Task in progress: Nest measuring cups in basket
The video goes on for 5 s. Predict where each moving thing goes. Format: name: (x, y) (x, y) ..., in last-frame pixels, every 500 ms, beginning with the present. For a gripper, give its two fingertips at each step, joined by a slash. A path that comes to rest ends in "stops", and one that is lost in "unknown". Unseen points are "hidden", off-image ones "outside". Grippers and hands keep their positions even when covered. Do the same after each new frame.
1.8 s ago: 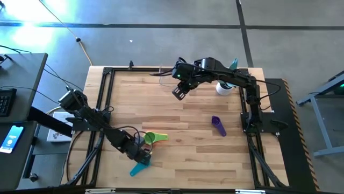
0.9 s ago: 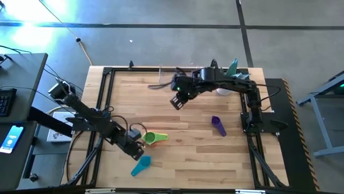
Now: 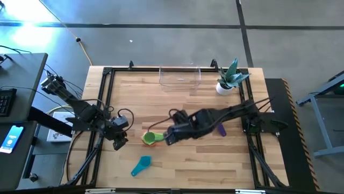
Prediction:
teal measuring cup: (141, 165) (141, 165) (141, 165) (141, 165) (141, 166) (142, 167) (143, 166) (147, 159) (152, 150) (158, 137) (161, 134)
robot's left gripper: (126, 137)/(128, 140) (123, 135)/(124, 138) (124, 133)/(125, 136) (124, 133)/(125, 136) (123, 133)/(124, 136) (123, 133)/(124, 136) (122, 132)/(123, 135) (122, 132)/(123, 135) (121, 133)/(123, 135) (122, 131)/(125, 133) (124, 129)/(127, 130)
robot's right gripper: (174, 134)/(179, 133) (158, 148)/(163, 147) (151, 155)/(156, 155) (149, 161)/(154, 160) (149, 162)/(153, 161) (149, 160)/(153, 159) (151, 160)/(152, 160) (149, 155)/(149, 155) (152, 137)/(152, 137) (154, 131)/(154, 131) (155, 126)/(155, 126)

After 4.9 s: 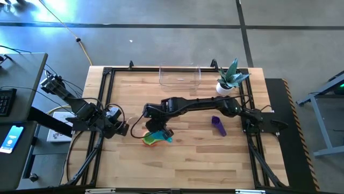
teal measuring cup: (160, 135) (162, 128) (165, 121) (166, 119) stops
robot's left gripper: (123, 129)/(126, 130) (124, 129)/(127, 130) (125, 130)/(128, 131) (124, 131)/(127, 132) (123, 132)/(126, 134) (123, 133)/(125, 135) (129, 122)/(130, 124) (141, 110)/(141, 114) (154, 104)/(153, 108) (160, 108)/(158, 111) (162, 112)/(160, 115)
robot's right gripper: (154, 129)/(154, 129) (158, 111)/(158, 111) (159, 114)/(159, 114) (161, 117)/(161, 117) (162, 117)/(161, 116) (162, 113)/(161, 111) (162, 111)/(161, 108) (163, 114)/(164, 111) (168, 108)/(170, 106) (172, 97)/(174, 94) (173, 97)/(176, 95)

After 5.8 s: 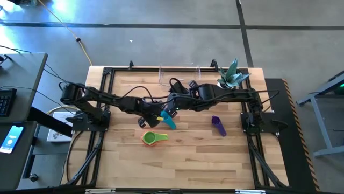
teal measuring cup: (167, 119) (167, 119) (169, 119) (169, 115) (168, 112) (159, 113) (152, 134) (156, 136) stops
robot's left gripper: (160, 116)/(158, 119) (160, 117)/(157, 119) (162, 115)/(159, 117) (161, 117)/(161, 118) (160, 116)/(160, 116) (151, 121)/(150, 121) (145, 140)/(144, 140) (148, 143)/(148, 143) (148, 143)/(148, 143) (147, 141)/(146, 143) (146, 139)/(145, 142)

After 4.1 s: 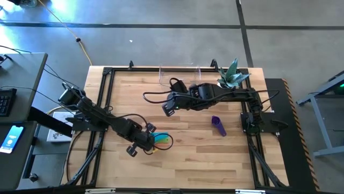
robot's left gripper: (148, 142)/(148, 143) (147, 140)/(145, 142) (147, 138)/(145, 141) (141, 136)/(140, 138) (132, 135)/(131, 138) (130, 135)/(129, 138) (130, 134)/(129, 137) (130, 134)/(129, 137) (131, 133)/(130, 136) (133, 128)/(133, 131) (135, 123)/(135, 126)
robot's right gripper: (172, 99)/(174, 97) (172, 99)/(174, 97) (172, 102)/(174, 101) (170, 116)/(172, 115) (164, 128)/(166, 127) (165, 132)/(167, 130) (166, 136)/(168, 134) (167, 140)/(169, 139) (179, 128)/(181, 126) (178, 120)/(180, 118) (196, 116)/(198, 114)

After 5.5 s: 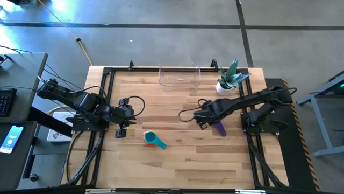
purple measuring cup: (218, 126) (218, 126) (218, 126) (218, 126) (218, 126) (219, 127) (214, 127) (198, 126) (184, 123) (183, 119) (184, 119)
robot's left gripper: (136, 120)/(136, 123) (137, 116)/(137, 119) (138, 114)/(138, 117) (138, 114)/(138, 117) (137, 114)/(138, 117) (138, 114)/(138, 117) (137, 115)/(138, 117) (135, 121)/(136, 124) (132, 132)/(132, 135) (137, 140)/(138, 142) (139, 142)/(139, 144)
robot's right gripper: (211, 120)/(214, 118) (212, 124)/(214, 122) (214, 124)/(215, 122) (214, 127)/(216, 124) (213, 126)/(215, 122) (215, 125)/(218, 122) (212, 125)/(213, 125) (194, 121)/(194, 121) (178, 119)/(178, 119) (177, 113)/(177, 113) (178, 114)/(178, 114)

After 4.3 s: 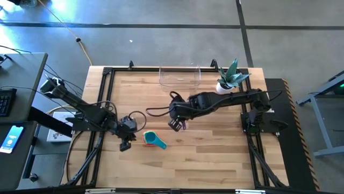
teal measuring cup: (154, 140) (155, 140) (155, 140) (158, 139) (163, 137) (166, 137) stops
green measuring cup: (154, 140) (154, 140) (155, 140) (157, 139) (162, 137) (165, 137) stops
orange measuring cup: (153, 140) (153, 140) (154, 140) (156, 139) (161, 137) (164, 136) stops
purple measuring cup: (182, 120) (183, 119) (185, 118) (186, 117) (187, 115) (187, 115) (185, 117) (173, 127) (166, 134) (167, 137) (169, 137)
robot's left gripper: (135, 137)/(136, 140) (138, 141)/(138, 144) (141, 140)/(142, 142) (145, 138)/(146, 141) (151, 137)/(152, 139) (155, 134)/(156, 136) (150, 136)/(151, 138) (144, 132)/(144, 134) (141, 131)/(141, 133) stops
robot's right gripper: (177, 115)/(177, 115) (178, 114)/(178, 114) (179, 114)/(179, 114) (180, 113)/(180, 113) (180, 111)/(180, 111) (181, 110)/(181, 110) (181, 113)/(181, 113) (166, 126)/(166, 126) (163, 133)/(163, 133) stops

